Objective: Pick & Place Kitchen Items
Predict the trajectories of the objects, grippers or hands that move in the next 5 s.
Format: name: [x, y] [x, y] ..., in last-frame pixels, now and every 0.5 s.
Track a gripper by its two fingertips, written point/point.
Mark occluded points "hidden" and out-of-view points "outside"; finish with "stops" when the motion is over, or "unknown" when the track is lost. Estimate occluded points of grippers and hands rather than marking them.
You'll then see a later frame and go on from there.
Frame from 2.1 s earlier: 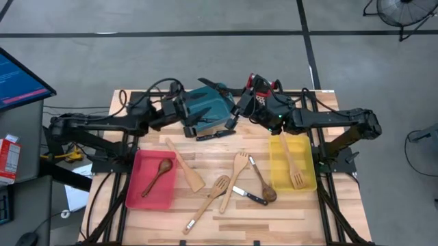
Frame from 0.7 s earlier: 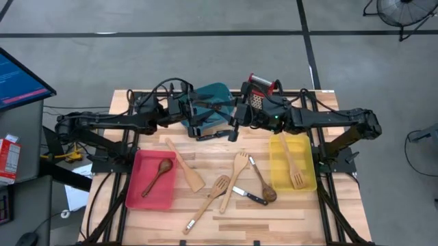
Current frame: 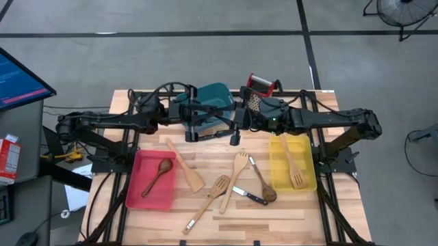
slim black knife: [213, 111] [209, 113] [197, 115] [201, 110] [204, 104] [203, 106] stops
robot's left gripper: [217, 112]/[217, 114] [215, 115]/[215, 116] [201, 114]/[201, 116] [203, 101]/[204, 102] [203, 108]/[204, 109] [203, 111]/[204, 113] [203, 111]/[204, 113] [203, 111]/[204, 115] [210, 106]/[212, 113] [214, 135]/[214, 137] [218, 134]/[218, 134]
robot's right gripper: [214, 113]/[215, 108] [221, 115]/[224, 104] [247, 109]/[252, 95] [245, 117]/[249, 104] [248, 119]/[251, 106] [248, 119]/[250, 107] stops

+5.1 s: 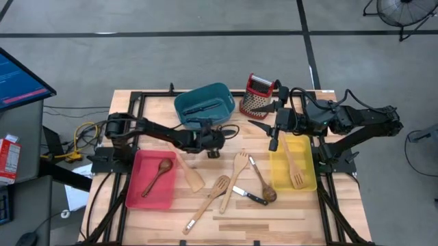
black knife with wide blade: [216, 135] [216, 135] [218, 139] [221, 146] [222, 148] [222, 148] [222, 148] [223, 149] [222, 152] [203, 145] [184, 138]
robot's left gripper: [218, 134]/[218, 134] [214, 133]/[214, 133] [213, 135]/[213, 135] [217, 145]/[217, 145] [220, 145]/[222, 151] [211, 151]/[214, 160] [216, 153]/[221, 162] [216, 152]/[221, 160] [217, 157]/[218, 159] [220, 150]/[222, 152] [204, 126]/[205, 129]
robot's right gripper: [248, 120]/[250, 110] [248, 120]/[250, 110] [248, 120]/[250, 111] [248, 119]/[250, 111] [248, 121]/[250, 112] [249, 121]/[250, 113] [249, 121]/[250, 112] [249, 122]/[251, 114] [249, 122]/[251, 113] [249, 121]/[251, 113] [269, 117]/[270, 108]

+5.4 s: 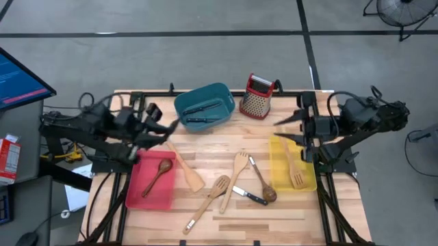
black knife with wide blade: [168, 133] [166, 149] [165, 164] [168, 174] [172, 184] [187, 159] [203, 133] [216, 118] [224, 144] [226, 147] [215, 100]
robot's left gripper: [170, 133]/[168, 137] [139, 154]/[136, 159] [176, 163]/[173, 167] [145, 182]/[141, 186] [172, 178]/[169, 182] [193, 123]/[194, 127] [189, 105]/[190, 107] [203, 110]/[201, 110] [216, 138]/[215, 136] [220, 148]/[219, 146] [201, 83]/[202, 86]
robot's right gripper: [274, 135]/[273, 126] [273, 140]/[272, 131] [271, 140]/[270, 131] [270, 140]/[269, 131] [270, 141]/[269, 132] [269, 138]/[268, 130] [266, 129]/[266, 120] stops

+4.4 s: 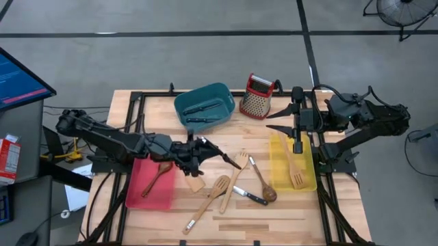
black knife with wide blade: [228, 159] [219, 105] [206, 85] [205, 93] [204, 100] [204, 105] [203, 107] [203, 109] [203, 111] [204, 113] [205, 114]
robot's left gripper: [219, 150]/[219, 147] [207, 91]/[208, 94] [200, 95]/[201, 98] [201, 104]/[203, 107] [203, 108]/[204, 110] [203, 105]/[205, 107] [201, 104]/[202, 106] [200, 108]/[202, 110] [200, 113]/[202, 115] [200, 111]/[203, 115] [206, 101]/[210, 109]

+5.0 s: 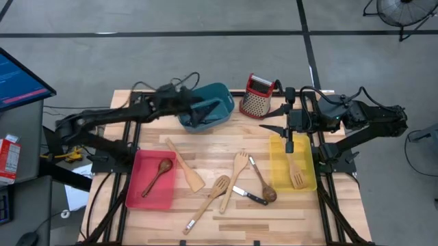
flat wooden spatula: [186, 167] [186, 167] [186, 167] [186, 167] [186, 167] [186, 167] [186, 167] [187, 167] [191, 166] [200, 164] [207, 158]
robot's left gripper: [206, 101]/[210, 109] [201, 152]/[197, 163] [202, 142]/[201, 153] [195, 162]/[190, 171] [192, 161]/[186, 169] [190, 161]/[183, 168] [189, 162]/[182, 168] [189, 161]/[182, 168] [189, 163]/[186, 165] [195, 161]/[193, 163] [207, 159]/[205, 161]

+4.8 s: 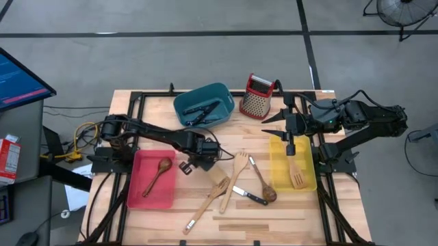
flat wooden spatula: [206, 163] [208, 152] [205, 142] [184, 139] [165, 146] [133, 165] [109, 185] [77, 208] [64, 217] [88, 222] [151, 221]
robot's left gripper: [203, 160]/[201, 162] [210, 155]/[209, 158] [207, 141]/[206, 144] [192, 142]/[190, 146] [176, 151]/[173, 155] [149, 170]/[145, 174] [129, 190]/[125, 193] [91, 216]/[87, 217] [71, 225]/[67, 225] [90, 230]/[84, 230] [155, 225]/[149, 225]
robot's right gripper: [261, 130]/[261, 122] [262, 130]/[262, 123] [261, 130]/[261, 122] [261, 130]/[261, 122] [259, 131]/[259, 123] [251, 136]/[251, 128] [250, 136]/[250, 128] [249, 135]/[249, 127] [248, 130]/[249, 122] stops

